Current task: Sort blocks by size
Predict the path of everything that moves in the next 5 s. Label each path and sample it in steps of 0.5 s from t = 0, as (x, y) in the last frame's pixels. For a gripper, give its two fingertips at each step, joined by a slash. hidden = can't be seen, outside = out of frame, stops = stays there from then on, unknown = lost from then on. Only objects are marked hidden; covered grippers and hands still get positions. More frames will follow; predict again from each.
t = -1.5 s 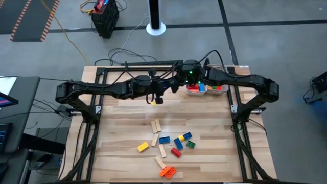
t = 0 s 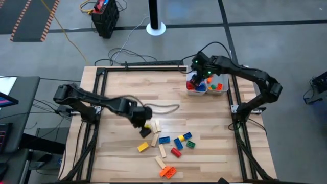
yellow rectangular brick: (143, 147) (143, 147) (143, 147) (143, 147) (143, 146) (145, 135) (158, 114) (165, 101) (165, 100) (165, 103) (169, 102)
robot's left gripper: (145, 127)/(148, 133) (143, 135)/(147, 142) (145, 138)/(149, 145) (141, 142)/(145, 149) (141, 141)/(143, 148) (143, 137)/(145, 141) (159, 111)/(161, 114) (165, 99)/(166, 99) (165, 100)/(165, 100) (166, 102)/(166, 102) (168, 100)/(167, 100)
robot's right gripper: (193, 80)/(198, 75) (191, 81)/(196, 76) (196, 75)/(200, 70) (200, 70)/(205, 65) (199, 71)/(204, 65) (198, 72)/(203, 67) (195, 84)/(198, 78) (182, 102)/(181, 94) (171, 105)/(169, 95) (165, 108)/(162, 98) (166, 105)/(164, 99)

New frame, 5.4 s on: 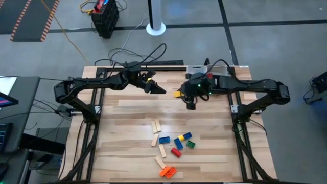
yellow rectangular brick: (179, 94) (186, 89) (191, 84) hidden hidden hidden hidden hidden (192, 85) stops
robot's left gripper: (166, 92)/(166, 93) (162, 83)/(165, 86) (162, 83)/(165, 87) (162, 83)/(165, 87) (162, 83)/(165, 87) (162, 83)/(165, 87) (161, 84)/(164, 87) (160, 79)/(164, 79) (155, 109)/(157, 115) (154, 126)/(156, 133) (152, 127)/(154, 134)
robot's right gripper: (177, 97)/(177, 91) (191, 89)/(194, 85) (193, 83)/(194, 82) (190, 83)/(191, 82) (183, 89)/(183, 88) (184, 96)/(185, 94) (187, 100)/(188, 98) (199, 108)/(199, 106) (202, 111)/(202, 109) stops

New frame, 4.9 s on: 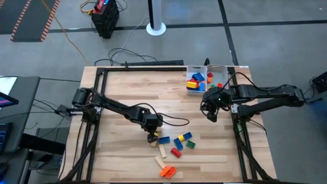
wooden block: hidden (154, 127) (154, 127) (154, 126) hidden hidden (167, 99) (172, 96) (178, 94) (179, 92) (179, 92)
robot's left gripper: (154, 129)/(155, 135) (145, 121)/(147, 128) (145, 121)/(140, 127) (147, 120)/(142, 125) (150, 118)/(145, 123) (148, 120)/(146, 122) (158, 110)/(157, 113) (174, 91)/(175, 93) (179, 92)/(180, 94) stops
robot's right gripper: (200, 110)/(201, 108) (201, 109)/(202, 107) (201, 108)/(202, 106) (200, 107)/(200, 106) (199, 107)/(200, 105) (199, 106)/(199, 105) (202, 102)/(203, 101) (190, 96)/(191, 91) (181, 93)/(182, 84) (175, 91)/(176, 83) (173, 89)/(174, 86)

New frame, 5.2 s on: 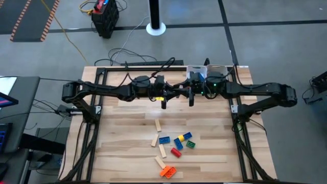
wooden block: (179, 91) hidden hidden hidden hidden (201, 75) stops
wooden block: (158, 125) (158, 125) (158, 125) hidden hidden hidden hidden (169, 101) (174, 95) (178, 95) (178, 92)
robot's left gripper: (180, 89)/(181, 91) (175, 89)/(179, 96) (165, 96)/(171, 102) (153, 108)/(160, 112) (155, 120)/(163, 122) (155, 124)/(163, 127) (156, 122)/(158, 123) (161, 109)/(163, 111) (174, 95)/(175, 97) (179, 94)/(179, 95) (178, 91)/(178, 92)
robot's right gripper: (174, 89)/(174, 86) (176, 87)/(177, 84) (190, 78)/(192, 76) (193, 80)/(197, 77) (196, 81)/(201, 77) (201, 80)/(205, 76) (201, 82)/(204, 78) (200, 88)/(203, 85) (189, 93)/(192, 89) (177, 88)/(179, 83) (174, 87)/(176, 83)

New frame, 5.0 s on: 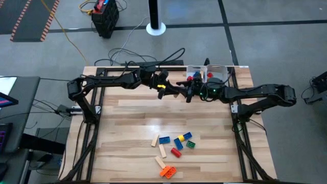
wooden block: (178, 92) (181, 92) hidden hidden hidden (201, 81) (201, 81) (201, 81) (201, 81) hidden hidden
blue rectangular brick: (165, 140) (165, 140) (165, 140) (165, 140) (165, 140) (165, 140) (165, 140) (165, 138) (168, 126) (175, 109) (182, 92)
robot's left gripper: (178, 91)/(178, 92) (177, 86)/(178, 88) (169, 95)/(172, 97) (167, 103)/(171, 106) (164, 122)/(166, 127) (167, 134)/(168, 140) (165, 136)/(166, 144) (165, 135)/(165, 141) (169, 125)/(170, 128) (183, 100)/(184, 101) (187, 90)/(187, 92)
robot's right gripper: (174, 87)/(176, 83) (176, 86)/(177, 84) (188, 83)/(190, 81) (194, 80)/(198, 77) (196, 84)/(200, 80) (203, 85)/(208, 81) (203, 84)/(208, 80) (203, 84)/(208, 80) (207, 88)/(213, 84) (196, 91)/(198, 86) (183, 85)/(185, 80)

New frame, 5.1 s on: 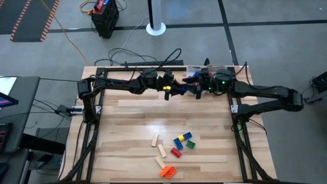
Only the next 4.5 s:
blue rectangular brick: (183, 88) (183, 84) (183, 81) (182, 77) (190, 77) (199, 81) (201, 86) stops
robot's left gripper: (187, 88)/(186, 90) (184, 84)/(184, 86) (183, 80)/(182, 83) (183, 79)/(183, 82) (175, 78)/(178, 82) (164, 95)/(167, 100) (165, 101)/(168, 106) (165, 90)/(170, 94) (161, 87)/(166, 91) (154, 79)/(160, 83)
robot's right gripper: (181, 85)/(182, 80) (179, 82)/(182, 77) (179, 80)/(182, 75) (179, 77)/(181, 74) (185, 77)/(187, 74) (193, 80)/(198, 78) (188, 95)/(190, 91) (198, 133)/(195, 124) (193, 138)/(187, 128) (191, 140)/(186, 130)

